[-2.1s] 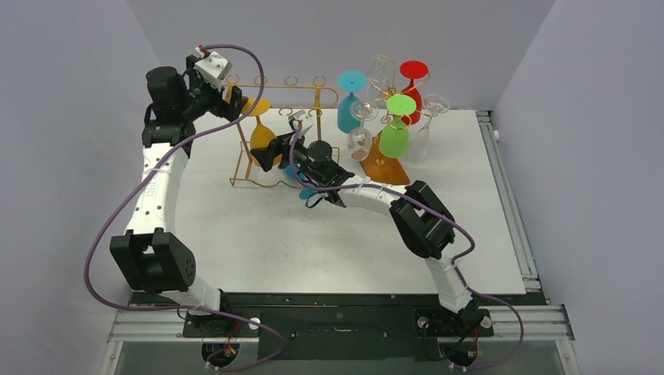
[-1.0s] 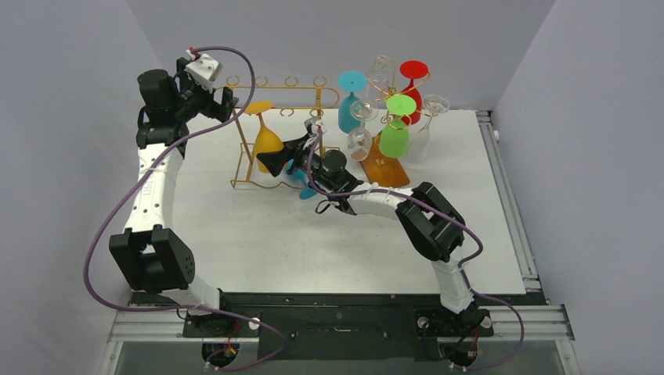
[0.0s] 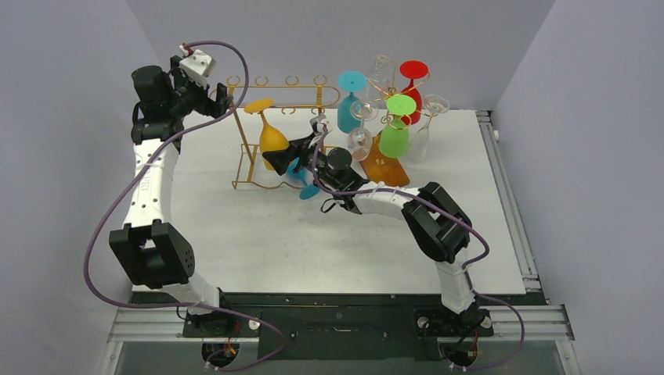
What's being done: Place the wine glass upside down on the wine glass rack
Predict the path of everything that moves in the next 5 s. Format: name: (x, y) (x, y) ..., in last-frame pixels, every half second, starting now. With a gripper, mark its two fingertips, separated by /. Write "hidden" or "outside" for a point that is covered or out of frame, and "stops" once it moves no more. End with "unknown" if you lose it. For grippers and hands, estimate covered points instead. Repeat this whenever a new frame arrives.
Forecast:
robot's left gripper: (205, 80)/(232, 97) (203, 89)/(230, 107) (209, 91)/(233, 109) (211, 90)/(233, 107) (211, 89)/(233, 107) (209, 87)/(232, 104) (206, 85)/(232, 105) (200, 91)/(229, 110) (194, 95)/(225, 114) (191, 73)/(224, 89) (181, 61)/(218, 77)
robot's right gripper: (265, 153)/(284, 143) (260, 154)/(279, 144) (257, 152)/(276, 142) (258, 152)/(279, 142) (258, 156)/(279, 146) (272, 196)/(291, 187) (275, 205)/(294, 192) (297, 191)/(319, 178) (310, 189)/(334, 179) (306, 191)/(327, 187) (311, 187)/(326, 187)

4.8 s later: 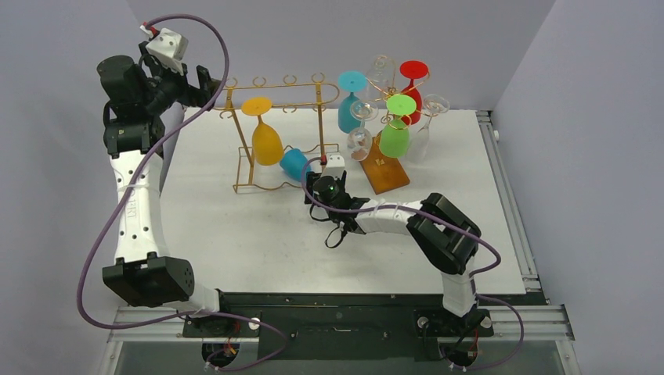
blue wine glass: (301, 170) (300, 173) (299, 175) (301, 182) (306, 198) (295, 224) (283, 250) (276, 261) (277, 245) (268, 220) (261, 206)
robot's left gripper: (186, 66)/(221, 81) (179, 58)/(216, 76) (176, 56)/(215, 75) (177, 62)/(216, 82) (187, 86)/(223, 109) (227, 155)/(249, 194) (250, 179)/(260, 217) (266, 206)/(269, 231) (260, 203)/(261, 205) (249, 183)/(250, 185) (248, 178)/(248, 180)
robot's right gripper: (309, 188)/(327, 186) (312, 190)/(326, 191) (317, 189)/(323, 190) (320, 190)/(322, 190) (337, 205)/(339, 205) (309, 188)/(310, 185) (297, 212)/(297, 209) (276, 219)/(276, 215) (277, 226)/(280, 196) (286, 212)/(292, 184) (263, 223)/(270, 195)

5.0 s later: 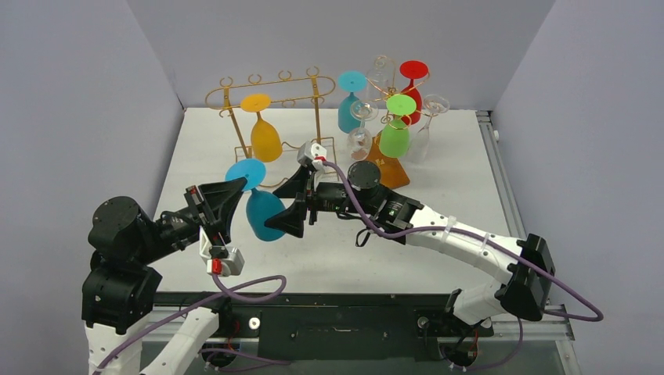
blue wine glass: (261, 206) (252, 202) (253, 196) (261, 188) (278, 163) (294, 134) (296, 129) (297, 127) (298, 130) (300, 133) (299, 140)
robot's left gripper: (248, 178)/(248, 180) (248, 172)/(249, 174) (244, 162)/(245, 164) (241, 150)/(252, 169) (233, 135)/(254, 171) (224, 132)/(249, 167) (220, 138)/(253, 163) (217, 132)/(254, 151) (216, 130)/(253, 152) (219, 132)/(254, 157) (220, 133)/(255, 159)
robot's right gripper: (264, 223)/(271, 195) (251, 220)/(255, 195) (251, 210)/(248, 190) (254, 211)/(254, 188) (274, 170)/(286, 153) (282, 141)/(300, 130) (286, 134)/(304, 125) (286, 134)/(304, 125) (286, 135)/(303, 126) (286, 140)/(304, 132) (288, 148)/(306, 136)

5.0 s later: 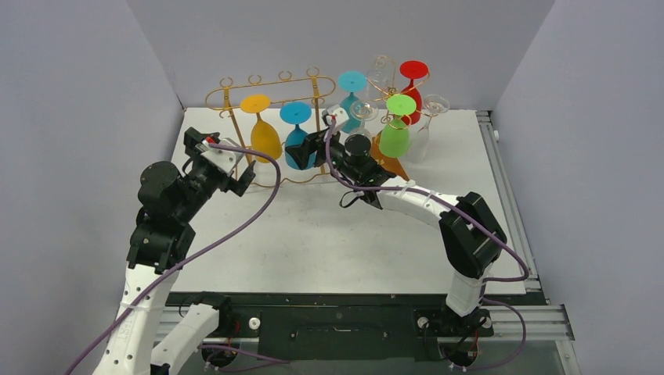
robot's left gripper: (220, 134)/(255, 159) (221, 134)/(255, 160) (221, 133)/(256, 159) (222, 134)/(256, 160) (224, 134)/(257, 161) (231, 130)/(263, 158) (268, 100)/(280, 119) (286, 112)/(289, 127) (288, 108)/(290, 117) (290, 107)/(291, 111) (290, 106)/(290, 109)
robot's right gripper: (288, 148)/(306, 136) (280, 139)/(298, 126) (285, 145)/(302, 133) (284, 139)/(301, 127) (284, 140)/(301, 129) (284, 140)/(303, 128) (283, 141)/(302, 129) (283, 141)/(302, 130) (283, 143)/(302, 132) (286, 146)/(305, 134) (288, 166)/(308, 154)

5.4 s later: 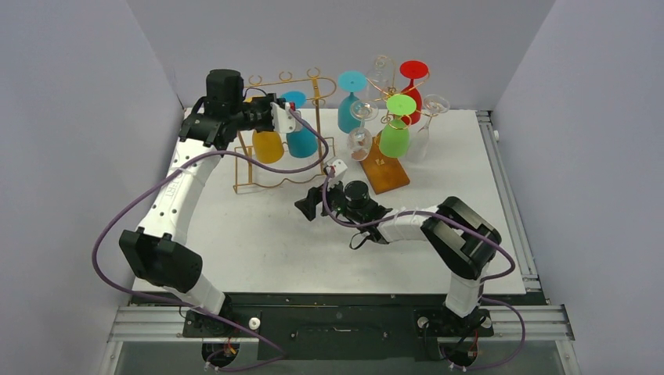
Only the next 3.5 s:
robot's left gripper: (290, 108)/(291, 113) (291, 108)/(294, 137) (276, 87)/(291, 127) (163, 135)/(199, 143) (195, 201)/(223, 199) (210, 195)/(236, 194) (221, 195)/(248, 195) (220, 189)/(250, 187)
robot's right gripper: (295, 203)/(314, 189) (301, 205)/(320, 190) (327, 195)/(349, 181) (429, 172)/(457, 186) (489, 187)/(508, 214) (479, 183)/(503, 205) (457, 186)/(485, 203) (457, 183)/(486, 199)

